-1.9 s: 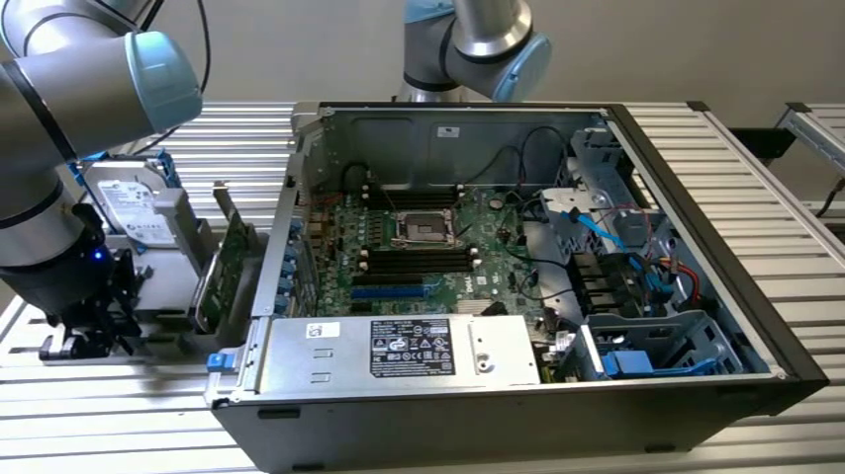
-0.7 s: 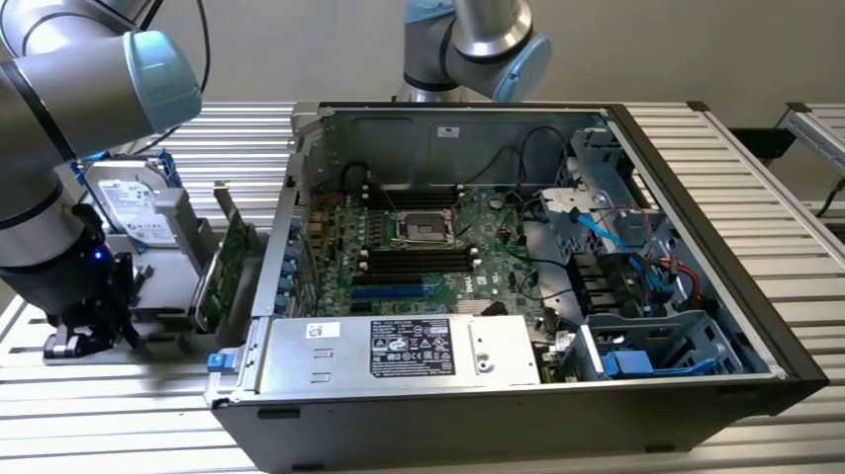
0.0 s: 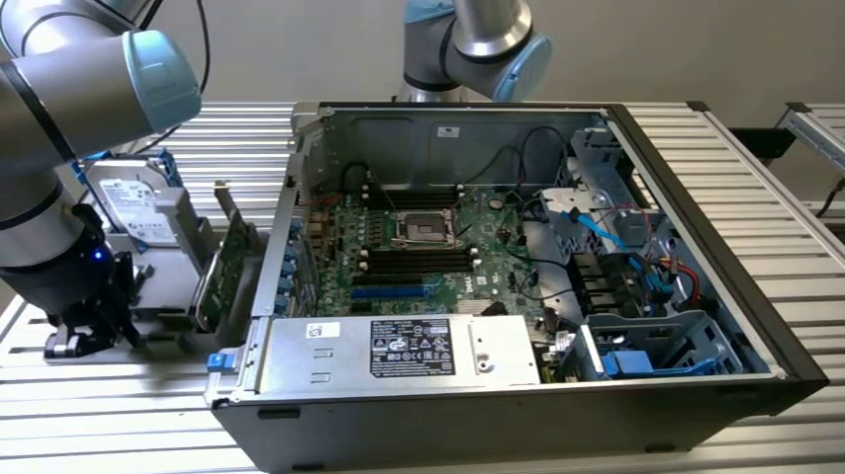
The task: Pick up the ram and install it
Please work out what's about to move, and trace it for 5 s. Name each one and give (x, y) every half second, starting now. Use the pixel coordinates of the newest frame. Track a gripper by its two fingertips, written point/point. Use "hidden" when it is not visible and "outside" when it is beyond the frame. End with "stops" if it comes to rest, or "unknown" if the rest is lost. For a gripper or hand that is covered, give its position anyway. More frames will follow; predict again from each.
green RAM stick: (118, 341) (118, 341) (116, 340) (113, 337) (110, 333) (103, 328) (95, 321) (88, 313) (87, 304) (95, 293) (104, 282)
gripper: (130, 342)/(129, 345) (130, 342)/(129, 345) (128, 340)/(127, 343) (126, 337)/(125, 340) (122, 334)/(121, 337) (116, 329)/(115, 332) (109, 322)/(107, 325) (102, 312)/(100, 315) (104, 302)/(102, 306) (114, 292)/(112, 296) (125, 280)/(123, 284)

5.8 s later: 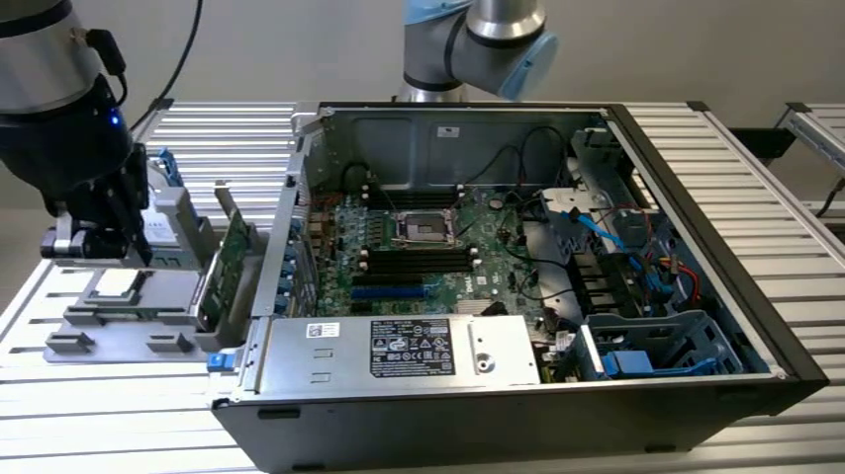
green RAM stick: (118, 265) (120, 249) (123, 232) (125, 216) (128, 200) (137, 200) (155, 199) (176, 198) (196, 197) (214, 194) (232, 191)
gripper: (142, 259)/(141, 262) (153, 244)/(151, 248) (156, 227)/(155, 231) (151, 209)/(150, 212) (150, 202)/(149, 205) (157, 202)/(156, 205) (181, 201)/(180, 204) (206, 200)/(205, 203) (219, 198)/(218, 202) (231, 197)/(231, 200) (251, 194)/(251, 197)

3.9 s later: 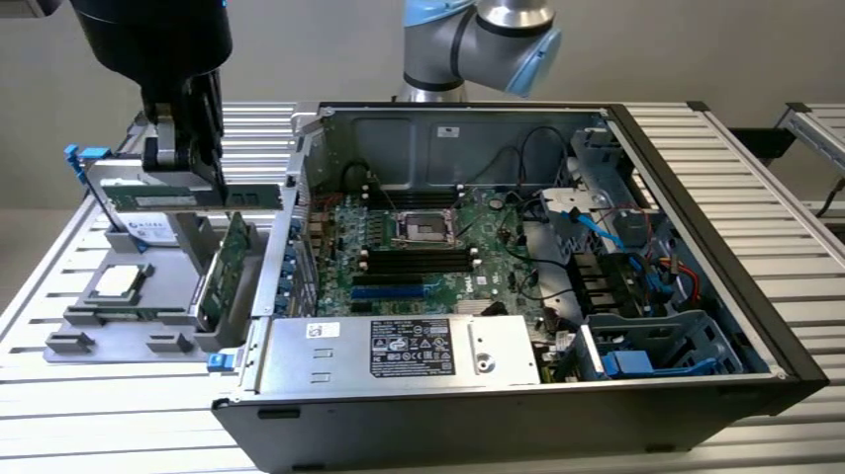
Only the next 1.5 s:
green RAM stick: (193, 198) (210, 195) (228, 192) (246, 189)
gripper: (216, 199)/(216, 202) (228, 198)/(227, 201) (247, 194)/(247, 198) (268, 190)/(268, 194)

